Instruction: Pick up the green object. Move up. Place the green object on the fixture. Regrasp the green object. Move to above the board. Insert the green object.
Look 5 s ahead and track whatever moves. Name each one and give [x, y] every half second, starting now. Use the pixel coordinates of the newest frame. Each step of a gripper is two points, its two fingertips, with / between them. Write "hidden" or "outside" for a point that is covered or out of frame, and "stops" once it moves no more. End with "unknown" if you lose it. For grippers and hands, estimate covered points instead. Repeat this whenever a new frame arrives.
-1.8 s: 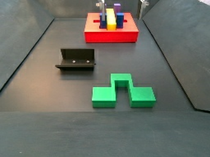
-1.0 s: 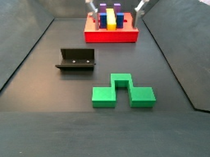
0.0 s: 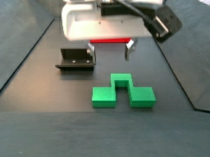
green arch-shaped block: [123, 92] [123, 92] [123, 92] [123, 92] [125, 92] [124, 90] [123, 87] [122, 84] [122, 79] [123, 74] [124, 67]
gripper: [95, 61]/[124, 59] [102, 69]/[131, 67] [107, 75]/[135, 73] [108, 79]/[134, 78] [115, 82]/[127, 81] [114, 80]/[125, 80] [113, 80]/[125, 80] [111, 78]/[123, 78] [113, 67]/[126, 67] [116, 69]/[129, 69] [111, 56]/[125, 56]

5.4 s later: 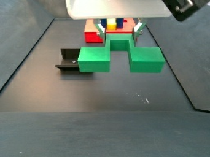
green arch-shaped block: [121, 55] [120, 51] [111, 46] [102, 45] [94, 45] [84, 43] [73, 37] [68, 38] [62, 42] [66, 44] [69, 49]
gripper: [110, 44]/[125, 44] [111, 38]/[125, 39] [104, 33]/[118, 34] [96, 31]/[108, 30] [89, 33]/[100, 32] [79, 27]/[91, 28] [70, 20]/[82, 22] [66, 23]/[77, 26] [59, 29]/[70, 31] [64, 31]/[74, 33] [66, 36]/[76, 38]

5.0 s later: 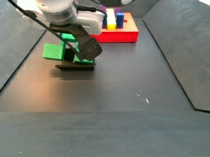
green arch-shaped block: [69, 49] [69, 50] [70, 51] [73, 53] stops
gripper: [66, 36]/[76, 38] [66, 38]/[77, 39] [67, 39]/[77, 40] [61, 39]/[84, 41] [58, 36]/[82, 38] [54, 35]/[79, 36] [52, 36]/[77, 36] [53, 35]/[78, 35] [57, 32]/[82, 32] [64, 28]/[88, 28] [62, 25]/[86, 25]

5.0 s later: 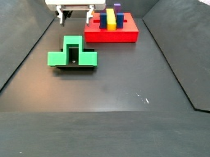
green arch-shaped block: [73, 53] [73, 53] [73, 53] [73, 53] [73, 53] [75, 52] [76, 52] [75, 52] [74, 48] [70, 27] [66, 1]
gripper: [62, 25]/[86, 25] [57, 31]/[82, 30] [60, 38]/[83, 37] [62, 42]/[85, 41] [63, 46]/[86, 45] [64, 48]/[87, 46] [71, 46]/[81, 45] [70, 46]/[80, 45] [71, 46]/[82, 45] [65, 18]/[77, 17] outside

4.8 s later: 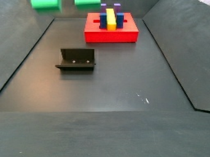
green arch-shaped block: [66, 1] hidden hidden hidden hidden hidden hidden hidden [106, 4] [108, 5] [110, 7]

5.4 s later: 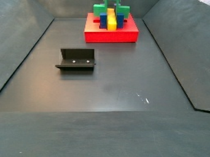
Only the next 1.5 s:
green arch-shaped block: [112, 8] [111, 10] [111, 12] [111, 15]
gripper: outside/[115, 0] [105, 4]/[113, 4] [105, 5]/[113, 5] [105, 9]/[113, 10]

